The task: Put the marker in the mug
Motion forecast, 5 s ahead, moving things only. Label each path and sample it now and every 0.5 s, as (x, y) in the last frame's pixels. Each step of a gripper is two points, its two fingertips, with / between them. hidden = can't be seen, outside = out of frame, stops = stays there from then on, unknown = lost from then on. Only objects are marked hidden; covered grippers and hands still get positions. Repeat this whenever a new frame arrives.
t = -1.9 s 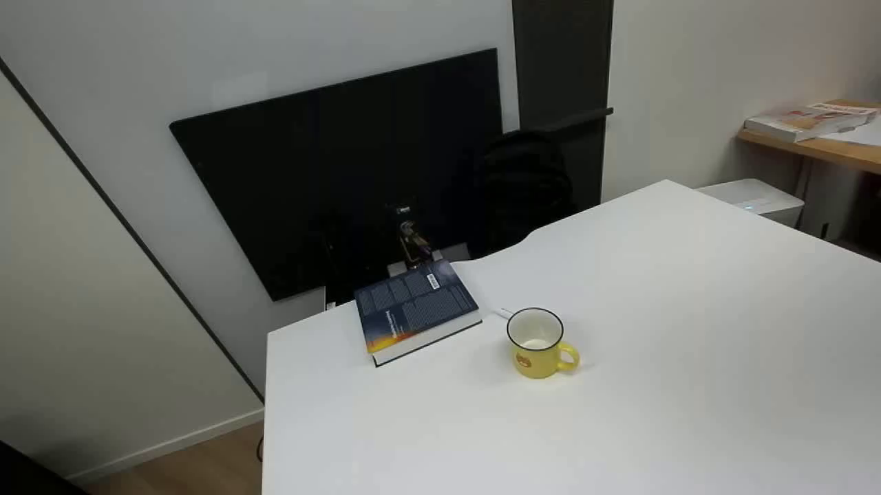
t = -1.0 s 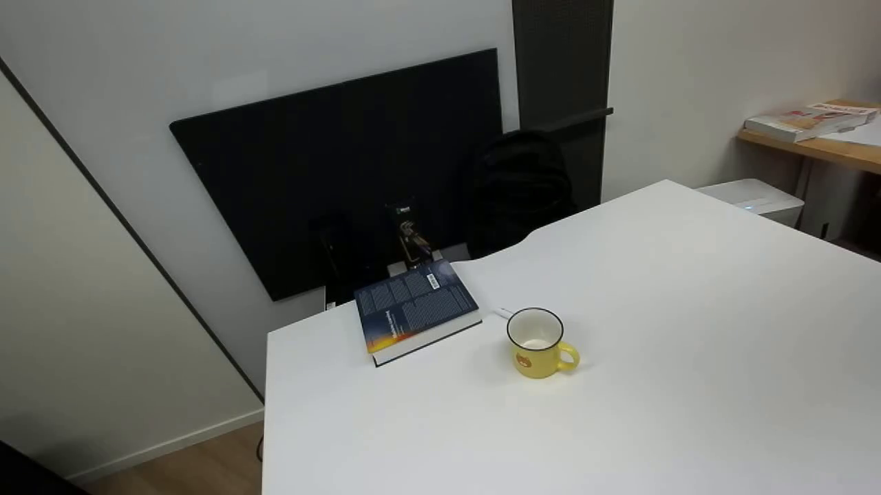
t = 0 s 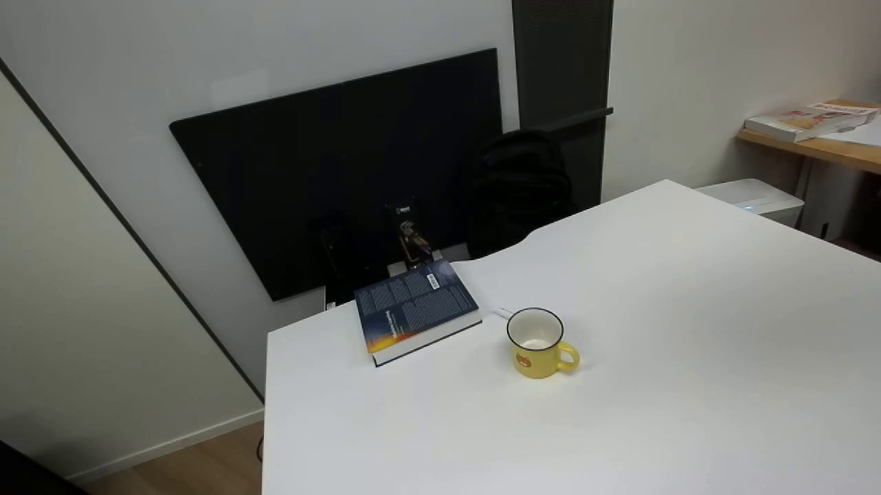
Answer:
gripper: outside (851, 163)/(821, 188) (804, 182)/(776, 206) (804, 182)/(777, 205) (775, 217)/(758, 244) (710, 254)/(696, 283) (652, 266)/(628, 290) (603, 275)/(574, 297) (577, 273)/(546, 293) stops

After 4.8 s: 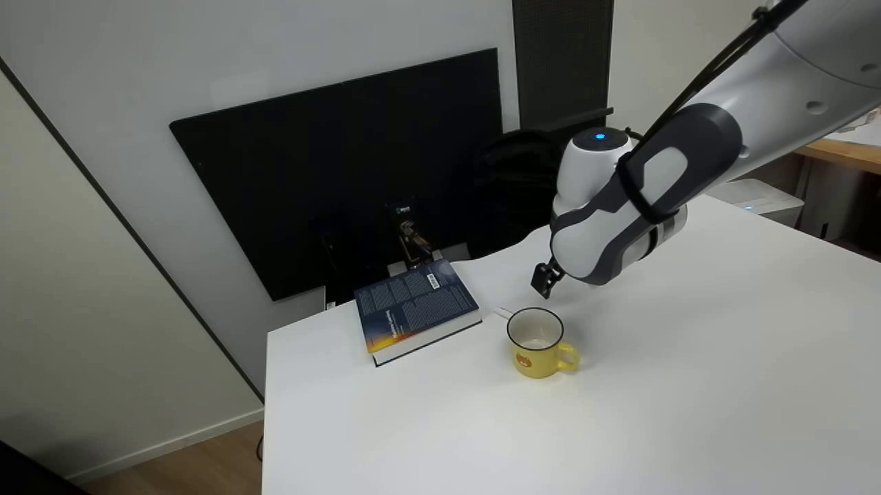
gripper: (576, 272)/(545, 293) (577, 261)/(547, 284) (562, 253)/(533, 275) (543, 260)/(513, 280) (528, 271)/(499, 293) (527, 276)/(499, 299) (538, 282)/(510, 304) (546, 291)/(518, 313) (553, 295)/(526, 318) (555, 297)/(528, 320) (558, 301)/(531, 325)

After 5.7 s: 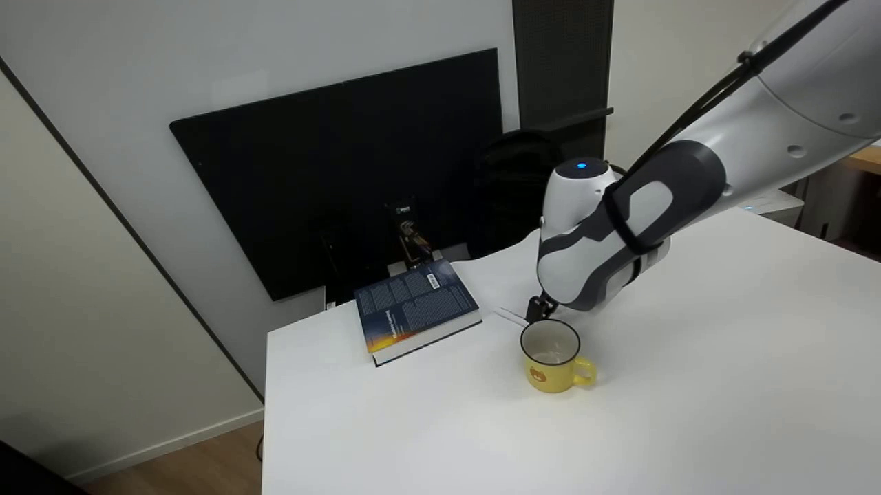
white marker with blue cap: (520, 320) (520, 320) (520, 320) (522, 319) (532, 310) (537, 304) (542, 292) (538, 278) (531, 260) (525, 247) (520, 254)
gripper: (565, 302)/(539, 327) (565, 302)/(539, 327) (554, 307)/(529, 334) (558, 318)/(537, 341) (560, 319)/(552, 328) (562, 319)/(556, 325) (571, 308)/(565, 315) (566, 289)/(560, 296) (563, 271)/(557, 277) (554, 252)/(546, 257) (538, 257)/(528, 260)

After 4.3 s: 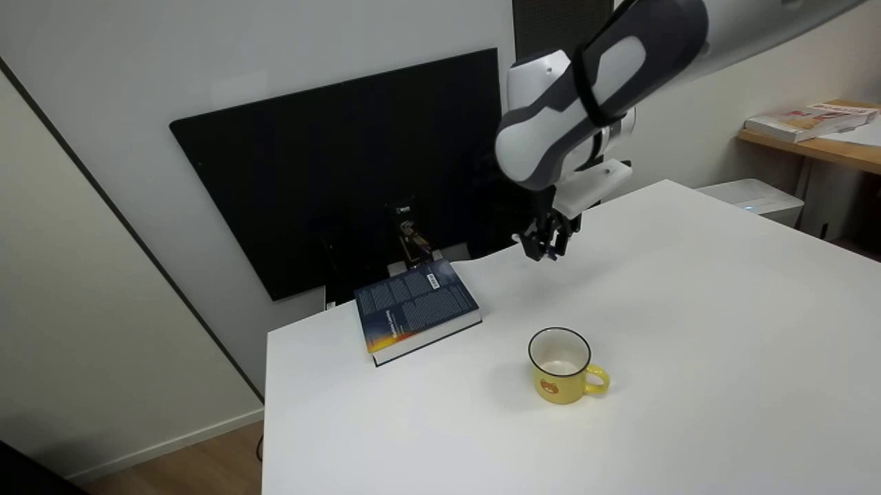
white marker with blue cap: (527, 245) (522, 252) (517, 259) (516, 275) (528, 305) (557, 330) (585, 333) (595, 339) (584, 349) (574, 358) (570, 362)
gripper: (559, 256)/(552, 261) (543, 254)/(534, 257) (533, 266)/(522, 266) (540, 281)/(528, 280) (556, 314)/(544, 312) (594, 340)/(581, 338) (626, 342)/(613, 339) (632, 347)/(620, 344) (614, 359)/(602, 356) (607, 366)/(585, 361) (603, 339)/(563, 343)

